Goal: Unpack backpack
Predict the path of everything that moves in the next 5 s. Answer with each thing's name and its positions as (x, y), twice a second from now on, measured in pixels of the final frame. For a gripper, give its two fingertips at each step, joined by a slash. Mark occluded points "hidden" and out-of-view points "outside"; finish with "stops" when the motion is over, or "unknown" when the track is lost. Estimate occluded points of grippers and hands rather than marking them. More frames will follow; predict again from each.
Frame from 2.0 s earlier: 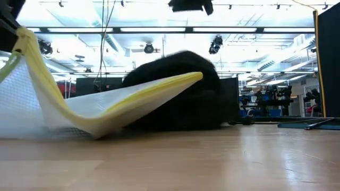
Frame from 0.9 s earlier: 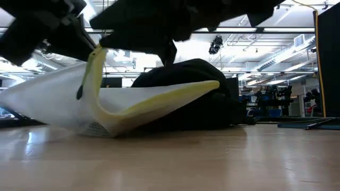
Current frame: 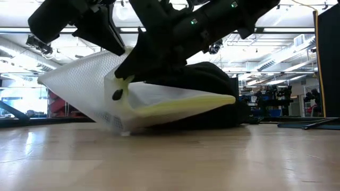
white mesh pouch with yellow zipper: (124, 96) (121, 97) (119, 99) (118, 100) (118, 101) (124, 99) (126, 98) (125, 99) (120, 98) (109, 87) (108, 88)
robot's left gripper: (126, 54)/(126, 54) (123, 56)/(123, 56) (119, 60)/(119, 60) (107, 70)/(107, 70) (91, 49)/(91, 49) (83, 34)/(83, 34) (150, 25)/(148, 25) (157, 66)/(154, 71) (132, 69)/(132, 69) (96, 36)/(96, 36) (84, 35)/(84, 35)
robot's right gripper: (117, 73)/(123, 77) (115, 73)/(118, 76) (120, 80)/(120, 80) (126, 88)/(126, 88) (154, 84)/(154, 84) (208, 103)/(208, 103) (193, 95)/(193, 95) (192, 94)/(192, 94) (192, 91)/(192, 91) (189, 43)/(189, 43) (214, 78)/(214, 78)

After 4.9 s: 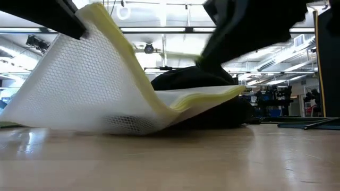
white mesh pouch with yellow zipper: (105, 86) (119, 98) (133, 110) (147, 122) stops
robot's left gripper: (88, 35)/(88, 35) (65, 39)/(65, 39) (39, 31)/(39, 31) (92, 38)/(86, 39) outside (55, 39)/(55, 39) (69, 60)/(69, 60) (68, 62)/(68, 62) (75, 65)/(75, 65) (90, 69)/(90, 69) (99, 70)/(99, 70)
robot's right gripper: (203, 64)/(203, 64) (239, 98)/(239, 98) (248, 97)/(248, 97) (245, 97)/(245, 97) (241, 97)/(241, 97) (238, 97)/(238, 97) (235, 97)/(235, 97) (230, 92)/(230, 91) (244, 93)/(242, 90) (266, 80)/(240, 64) (226, 109)/(209, 89)

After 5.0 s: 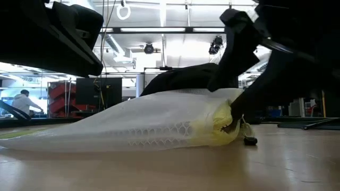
white mesh pouch with yellow zipper: (144, 122) (127, 106) (106, 92) (108, 95) (110, 99) (110, 100) (110, 98) (110, 98) (99, 97) (89, 98) (86, 97)
black case with silver rim: hidden (170, 122) (127, 113) (123, 113) (118, 114) (116, 114) (119, 114) (120, 114) (108, 115) (95, 118) (93, 118)
robot's left gripper: (99, 70)/(99, 70) (139, 12)/(138, 11) (133, 27)/(128, 21) (122, 61)/(123, 64) (124, 83)/(124, 84) (122, 85)/(122, 85) (124, 84)/(124, 84) (124, 84)/(124, 84) (116, 84)/(116, 84) (106, 83)/(106, 83) (111, 80)/(111, 80)
robot's right gripper: (226, 109)/(209, 89) (167, 73)/(167, 72) (131, 65)/(131, 65) (126, 59)/(126, 59) (130, 58)/(130, 58) (164, 45)/(164, 48) (166, 98)/(170, 100) (156, 95)/(159, 97) (174, 110)/(174, 110) (185, 119)/(185, 119) (146, 111)/(155, 115)

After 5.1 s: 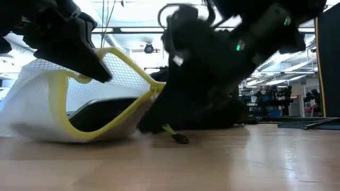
white mesh pouch with yellow zipper: (85, 97) (87, 98) (85, 100) (88, 102) (88, 106) (89, 106) (91, 102) (93, 103) (97, 103) (98, 102) (98, 100)
black case with silver rim: (93, 118) (91, 119) (81, 123) (88, 126) (80, 126) (88, 126) (112, 125) (111, 121) (128, 88) (199, 71) (284, 59)
robot's left gripper: (111, 80)/(111, 80) (109, 82)/(109, 82) (57, 94)/(57, 94) (63, 93)/(63, 93) (67, 96)/(67, 96) (91, 78)/(91, 78) (113, 72)/(113, 72) (116, 81)/(116, 81) (113, 87)/(113, 87) stops
robot's right gripper: (140, 126)/(150, 128) (188, 130)/(188, 130) (241, 96)/(241, 96) (251, 87)/(250, 86) (257, 76)/(254, 75) outside (147, 113)/(140, 86) (129, 116)/(129, 103) (125, 81)/(125, 81) outside (280, 34)/(280, 34)

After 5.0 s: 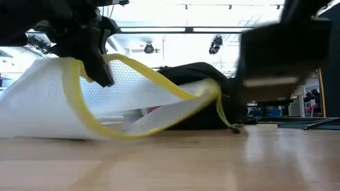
white mesh pouch with yellow zipper: (98, 100) (98, 100) (98, 100) (104, 97) (114, 93) (116, 90) (112, 88) (114, 92) stops
black case with silver rim: (284, 59) (290, 106) (295, 117) stops
robot's left gripper: (111, 86)/(111, 86) (112, 86)/(112, 86) (115, 84)/(115, 84) (129, 76)/(129, 76) (153, 56)/(153, 56) (158, 51)/(158, 51) (154, 55)/(154, 55) (153, 56)/(153, 56) (154, 56)/(154, 56) (152, 58)/(152, 58) (152, 58)/(152, 58)
robot's right gripper: (280, 34)/(280, 34) (292, 95)/(289, 93) (294, 97)/(276, 90) (159, 32)/(162, 40) (163, 92)/(167, 93) (156, 85)/(162, 91) (151, 38)/(153, 60) (166, 44)/(175, 71) (137, 123)/(154, 131) (130, 84)/(141, 99) (139, 96)/(152, 104)

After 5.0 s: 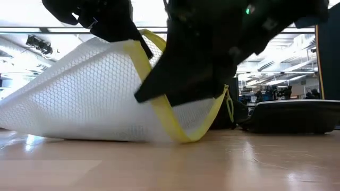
black pen: hidden hidden hidden hidden hidden hidden (162, 109) (204, 73) (246, 36) (289, 62) (321, 69)
robot's right gripper: (139, 96)/(152, 104) (157, 92)/(168, 98) (161, 103)/(171, 105) (137, 83)/(149, 91) (126, 142)/(139, 141) (140, 141)/(141, 141) (177, 95)/(177, 95) (213, 48)/(213, 48) outside (274, 29)/(274, 29) (321, 47)/(321, 47)

